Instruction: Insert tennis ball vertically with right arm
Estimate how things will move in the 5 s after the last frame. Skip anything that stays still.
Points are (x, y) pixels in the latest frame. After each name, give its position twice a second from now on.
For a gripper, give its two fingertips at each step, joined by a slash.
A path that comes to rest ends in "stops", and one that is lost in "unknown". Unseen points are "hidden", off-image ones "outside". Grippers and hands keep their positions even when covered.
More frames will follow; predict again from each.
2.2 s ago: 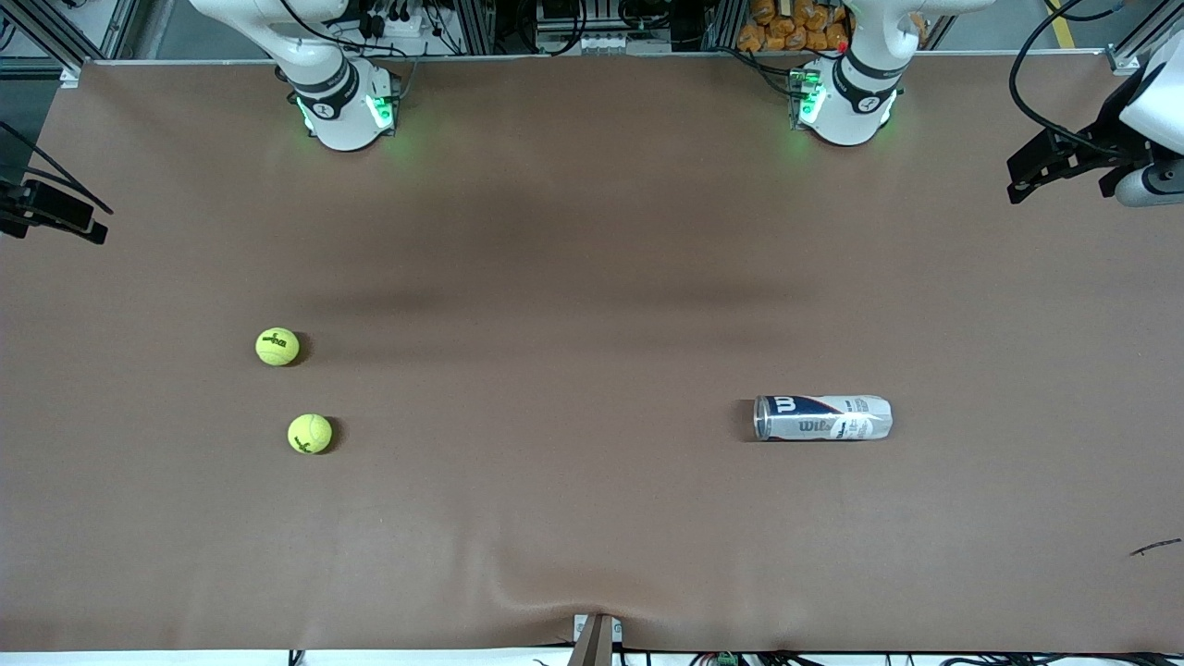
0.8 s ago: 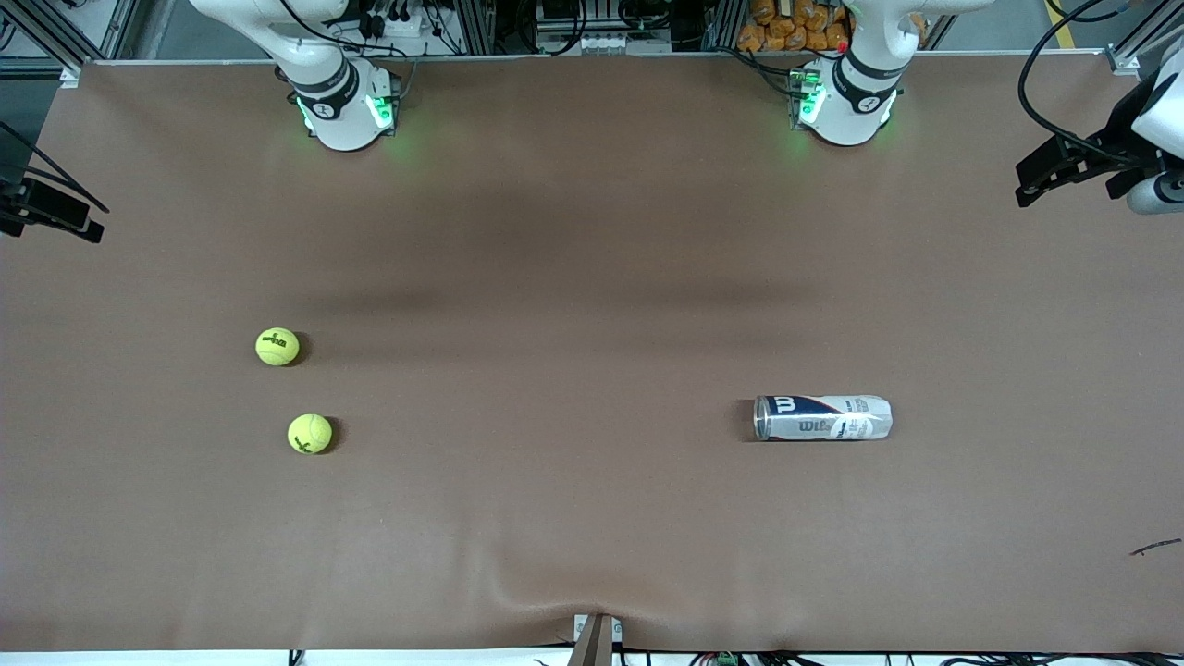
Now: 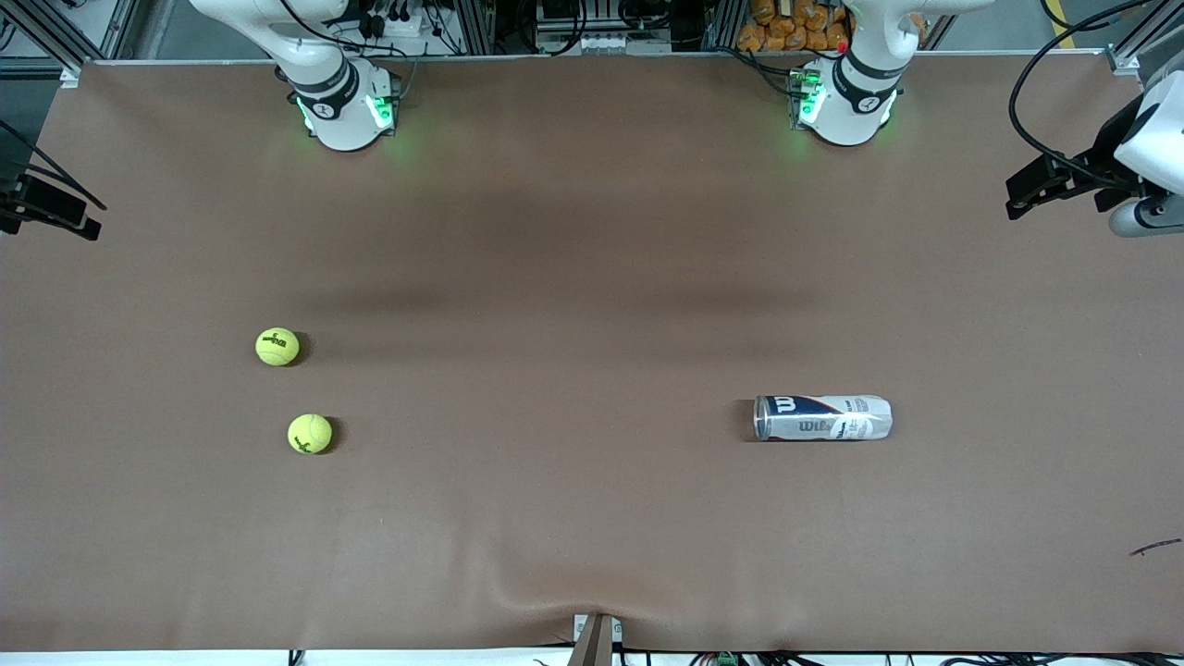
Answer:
robot's left gripper: (1013, 213)/(1095, 204) (1003, 224)/(1083, 219) (981, 248)/(1059, 245) (969, 267)/(1049, 267) (939, 289)/(1017, 294) (898, 321)/(963, 343) (871, 339)/(913, 381) (859, 366)/(888, 413) (855, 378)/(876, 427) (852, 389)/(867, 437) (847, 396)/(858, 445)
robot's right gripper: (22, 227)/(96, 233) (20, 230)/(94, 235) (20, 244)/(93, 250) (20, 248)/(94, 254) (80, 267)/(146, 272) (163, 297)/(221, 294) (191, 322)/(245, 316) (206, 338)/(257, 332) (215, 339)/(264, 336) (231, 338)/(279, 343) (250, 334)/(295, 340)

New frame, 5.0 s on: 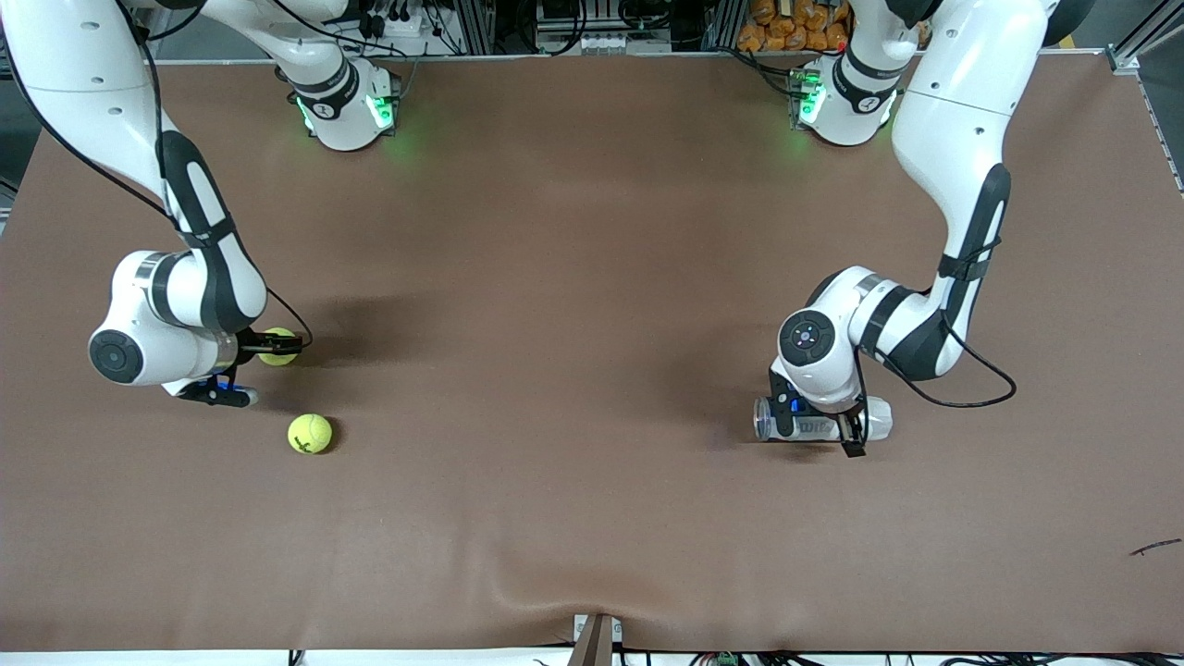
yellow tennis ball: (278, 346) (264, 357) (250, 368) (210, 385) (207, 411) (218, 444) (230, 478) (243, 439) (254, 387) (258, 325) (257, 309)
Wilson tennis ball can: (821, 418) (822, 420) (823, 422) (823, 424) (823, 426) (771, 425) (718, 424) (708, 428) (693, 434) (617, 434) (564, 427)
robot's left gripper: (847, 396)/(858, 445) (842, 399)/(852, 447) (840, 401)/(847, 449) (838, 404)/(844, 451) (838, 408)/(842, 450) (819, 410)/(822, 451) (729, 405)/(738, 447) (724, 408)/(734, 450) (701, 412)/(714, 453) (614, 413)/(637, 452) (550, 406)/(578, 441)
robot's right gripper: (250, 334)/(295, 340) (262, 337)/(294, 342) (236, 360)/(270, 362) (198, 374)/(235, 374) (204, 403)/(237, 405) (223, 453)/(255, 456) (232, 474)/(263, 480) (246, 442)/(276, 447) (255, 376)/(285, 379) (256, 313)/(286, 312) (256, 287)/(287, 286)

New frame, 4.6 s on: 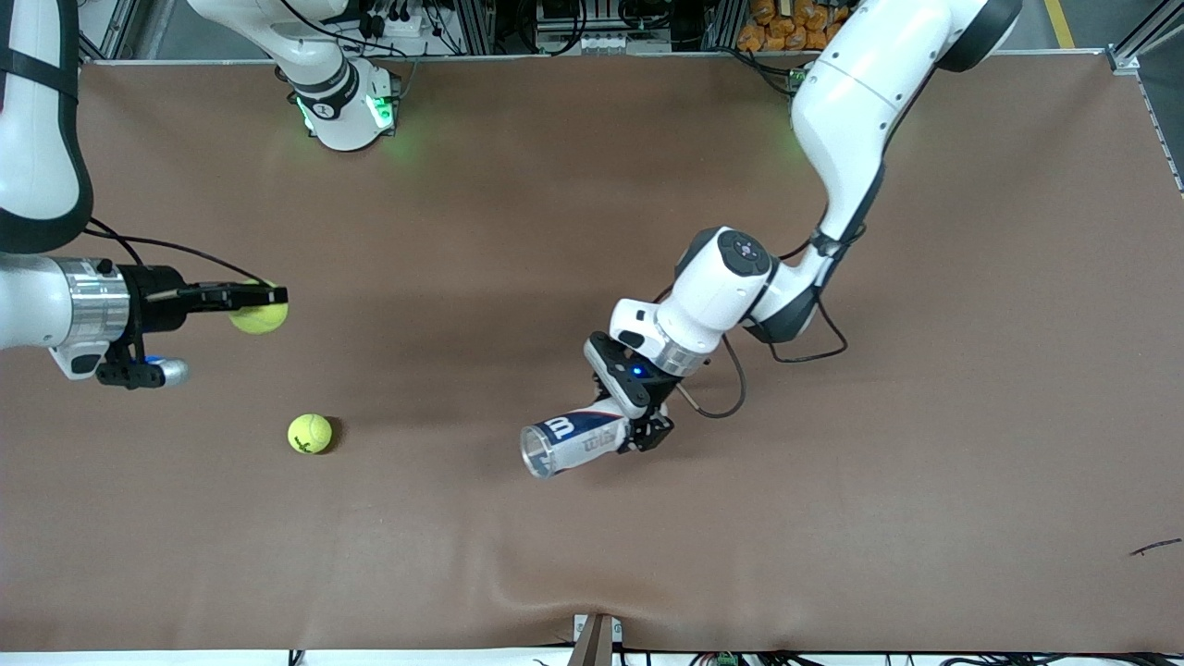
yellow tennis ball: (259, 307) (256, 310) (252, 329) (251, 362) (258, 384) (271, 392) (281, 398) stops
Wilson tennis ball can: (592, 433) (553, 425) (524, 415) (508, 402) (503, 387) (508, 372) (514, 362) (523, 363) (526, 359) (528, 354) (530, 347)
robot's left gripper: (594, 412)/(619, 451) (543, 404)/(572, 438) (517, 388)/(552, 415) (503, 379)/(541, 400) (491, 368)/(530, 384) (492, 361)/(534, 371) (500, 358)/(542, 363) (512, 366)/(554, 368) stops
robot's right gripper: (256, 297)/(286, 295) (256, 291)/(286, 291) (256, 312)/(284, 317) (261, 346)/(286, 355) (260, 376)/(282, 388) (287, 388)/(309, 403) stops

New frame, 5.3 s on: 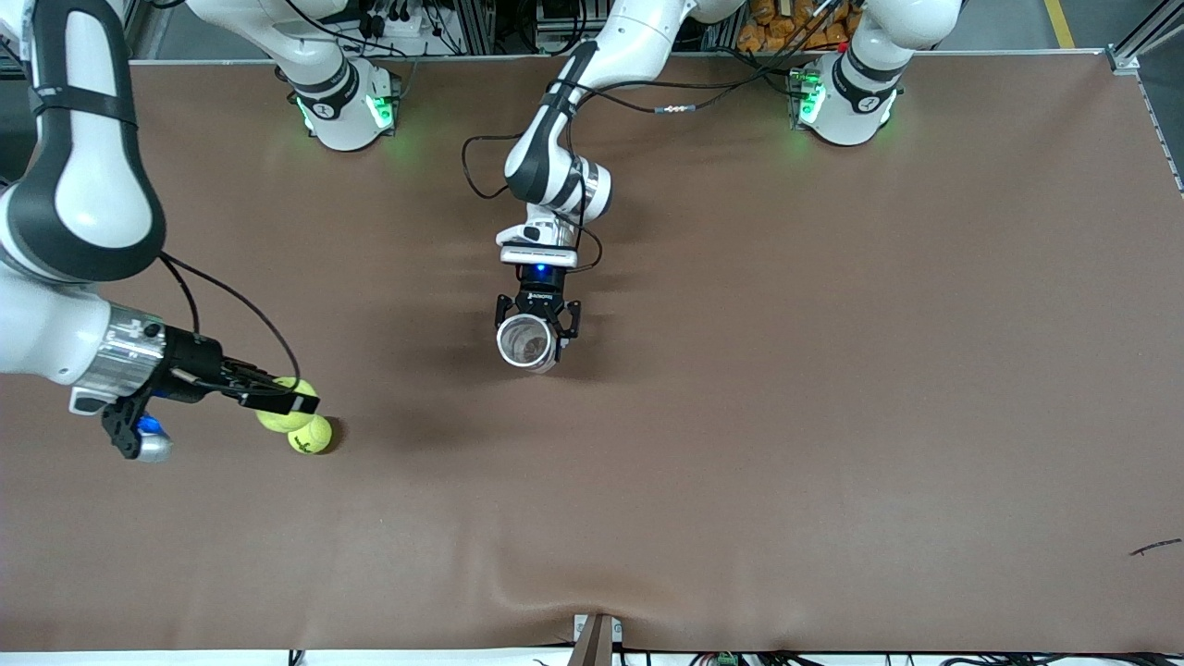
yellow tennis ball: (285, 405) (316, 407) (355, 408) (427, 405) (461, 356) (491, 325) (516, 318) (526, 341) (541, 367) stops
robot's right gripper: (295, 391)/(316, 406) (323, 393)/(346, 408) (363, 394)/(385, 412) (433, 390)/(456, 411) (489, 330)/(515, 352) (499, 298)/(525, 323) (514, 299)/(539, 323) (512, 301)/(541, 330) (502, 305)/(536, 342) (356, 363)/(392, 397) (284, 409)/(330, 426)

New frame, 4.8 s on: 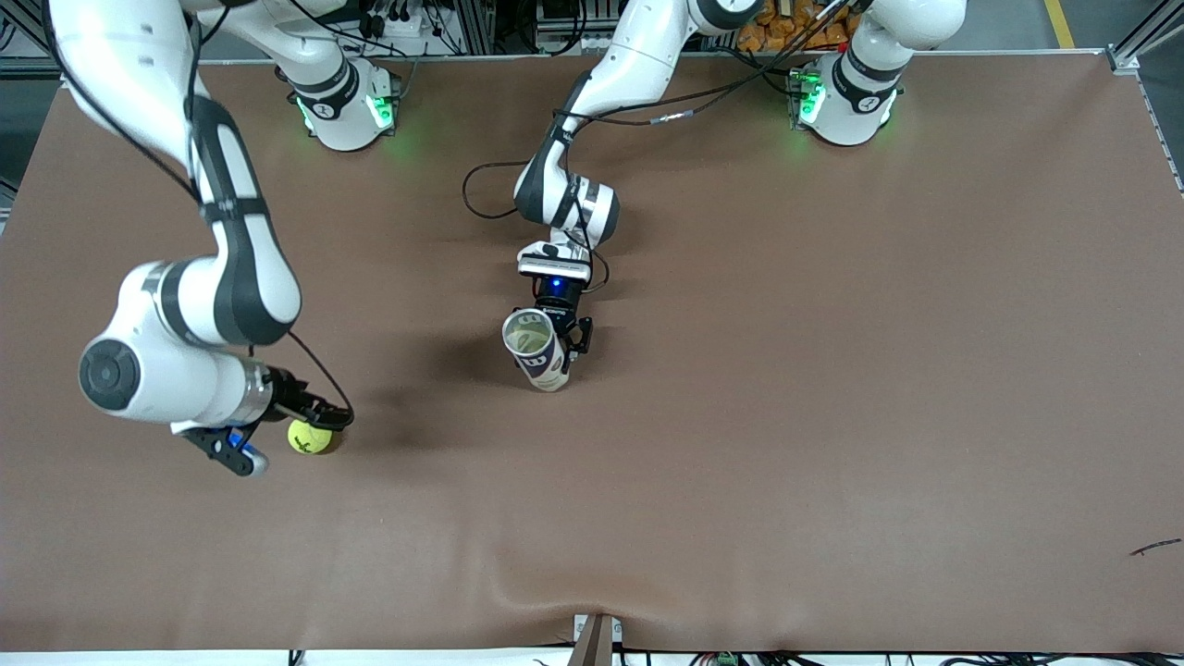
yellow tennis ball: (309, 433) (309, 433) (309, 433) (303, 435) (314, 431) (405, 382) (484, 331) (526, 303) (527, 316) (533, 340) (535, 348)
robot's right gripper: (303, 390)/(345, 416) (279, 428)/(327, 432) (283, 437)/(331, 432) (284, 442)/(318, 439) (297, 437)/(331, 435) (387, 390)/(419, 399) (476, 323)/(508, 340) (514, 298)/(546, 315) (508, 313)/(539, 332) (497, 318)/(540, 346) (496, 323)/(539, 353)

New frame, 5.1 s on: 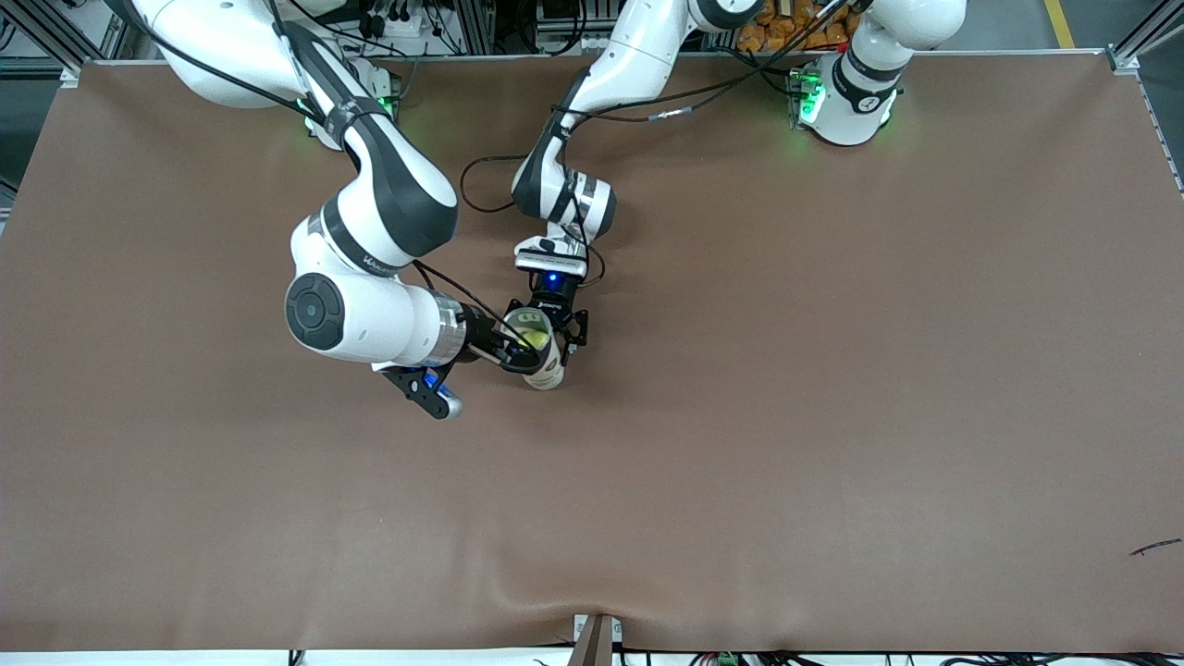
robot's left gripper: (513, 357)/(561, 365) (521, 357)/(569, 364) (522, 347)/(569, 354) (523, 341)/(570, 348) (525, 331)/(572, 338) (527, 316)/(573, 322) (523, 298)/(569, 304) (504, 280)/(552, 288) (470, 238)/(524, 251) (450, 202)/(507, 219) (444, 157)/(507, 176)
robot's right gripper: (494, 326)/(537, 355) (447, 311)/(491, 343) (398, 286)/(445, 317) (336, 295)/(388, 318) (307, 301)/(362, 317) (244, 302)/(303, 307) (156, 287)/(221, 283) (52, 273)/(122, 262) (65, 255)/(135, 252) stops

